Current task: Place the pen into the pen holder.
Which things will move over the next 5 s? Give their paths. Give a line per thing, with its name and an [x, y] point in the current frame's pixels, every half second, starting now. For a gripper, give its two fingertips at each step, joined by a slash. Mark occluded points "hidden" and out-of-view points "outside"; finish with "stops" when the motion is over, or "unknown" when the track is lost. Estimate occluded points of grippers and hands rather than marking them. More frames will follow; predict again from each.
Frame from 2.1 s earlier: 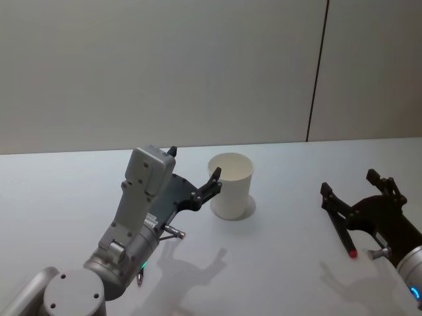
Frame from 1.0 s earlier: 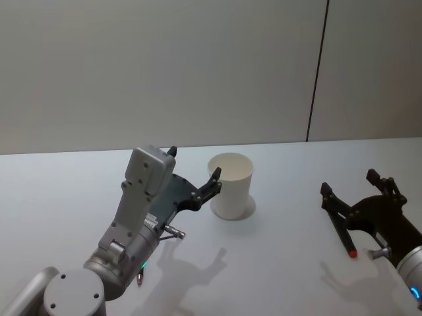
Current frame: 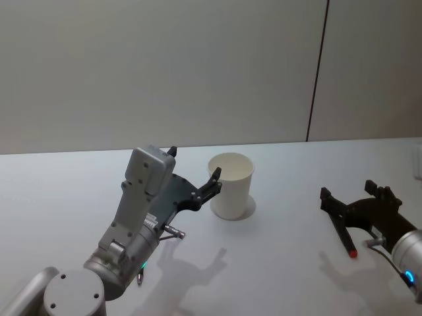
black marker with red ends: [340, 226] [340, 226] [340, 226] [340, 226] [340, 226] [340, 226] [340, 226] [340, 226] [342, 226] [345, 225] [344, 218]
robot's right gripper: [323, 194]/[366, 185] [327, 197]/[368, 190] [334, 193]/[374, 187] [332, 197]/[369, 190] [318, 204]/[354, 196] [310, 207]/[345, 198] [312, 207]/[347, 198] [314, 206]/[346, 198] [323, 207]/[340, 203] [331, 208]/[337, 207] [331, 202]/[337, 201]

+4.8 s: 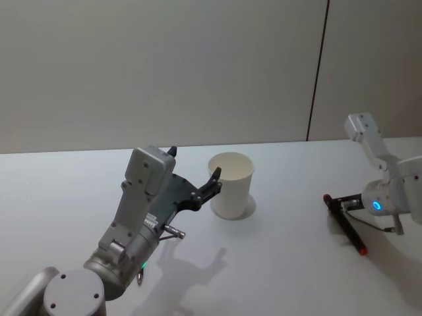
black marker with red ends: [345, 225] [342, 207] [338, 189] [330, 167] [315, 150] [287, 138] [260, 123] [240, 114] [231, 117] [231, 122] [224, 172]
robot's right gripper: [332, 208]/[337, 206] [329, 191]/[335, 190] [325, 169]/[331, 167] [318, 147]/[325, 144] [304, 131]/[310, 128] [277, 120]/[283, 117] [251, 106]/[257, 103] [233, 97]/[239, 94] [224, 100]/[231, 97] [225, 106]/[232, 102] [219, 112]/[239, 100]

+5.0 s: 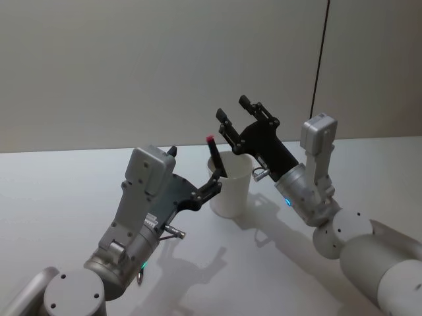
robot's left gripper: [173, 152]/[215, 173] [173, 152]/[215, 173] [173, 152]/[215, 173] [173, 152]/[215, 173] [173, 152]/[215, 173] [173, 152]/[215, 173] [173, 152]/[215, 173] [173, 152]/[215, 173] [167, 155]/[209, 175] [147, 174]/[189, 190] [126, 202]/[167, 214]
robot's right gripper: [219, 112]/[239, 100] [212, 121]/[246, 101] [219, 125]/[254, 107] [246, 134]/[282, 118] [274, 148]/[312, 133] [299, 169]/[338, 156] [315, 191]/[356, 179] [322, 200]/[363, 188] [324, 202]/[365, 190] stops

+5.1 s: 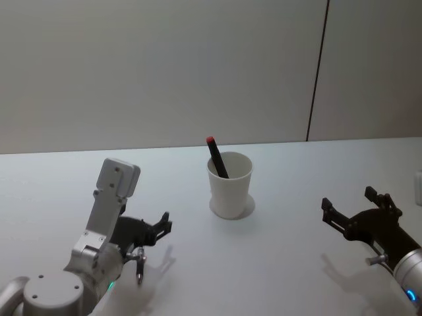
black retractable pen with clear barrel: [140, 252] [140, 252] [140, 252] [140, 252] [140, 252] [141, 252] [141, 251] [137, 234] [136, 200] [157, 170] [184, 146]
robot's left gripper: [122, 208]/[163, 220] [109, 237]/[150, 247] [109, 249]/[150, 259] [115, 253]/[155, 263] [123, 256]/[150, 263] [131, 261]/[138, 263] [131, 264]/[137, 265] [128, 248]/[134, 249] [125, 213]/[131, 215] [141, 178]/[147, 180] [172, 163]/[178, 166]

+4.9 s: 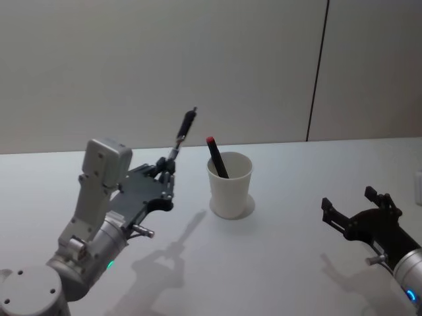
black retractable pen with clear barrel: [177, 146] [211, 148] [240, 154] [260, 156] [270, 156] [273, 156] stops
robot's left gripper: [164, 164]/[170, 167] [198, 164]/[204, 168] [223, 168]/[229, 172] [244, 169]/[249, 173] [252, 169]/[258, 174] stops
robot's right gripper: [324, 204]/[365, 191] [324, 204]/[365, 191] [324, 204]/[365, 191] [324, 204]/[366, 191] [324, 204]/[365, 191] [321, 199]/[363, 186] [319, 186]/[359, 174] [319, 174]/[352, 165] [315, 159]/[338, 154] [305, 144]/[321, 144] [289, 136]/[302, 139]

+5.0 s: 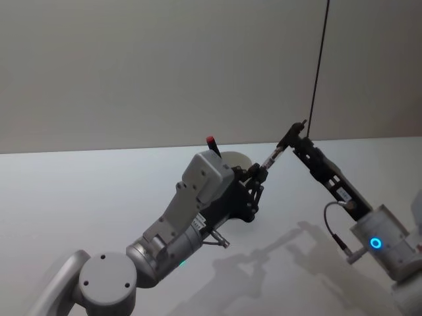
black retractable pen with clear barrel: [274, 157] [274, 157] [274, 157] [274, 157] [274, 157] [274, 157] [274, 156] [274, 155] [276, 154] [281, 153] [282, 153]
robot's left gripper: [256, 170]/[261, 174] [256, 170]/[261, 174] [256, 170]/[261, 174] [256, 170]/[261, 174] [256, 170]/[261, 174] [256, 170]/[261, 174] [256, 170]/[261, 174] [256, 170]/[261, 174] [256, 169]/[261, 174] [250, 162]/[270, 180] [242, 155]/[278, 187]
robot's right gripper: [289, 136]/[302, 139] [278, 129]/[290, 137] [273, 127]/[283, 137] [272, 130]/[283, 139] [278, 133]/[289, 141] [286, 132]/[296, 139] [286, 130]/[291, 133] [290, 130]/[292, 130] [293, 128]/[295, 129] [297, 128]/[299, 129] [296, 128]/[299, 128]

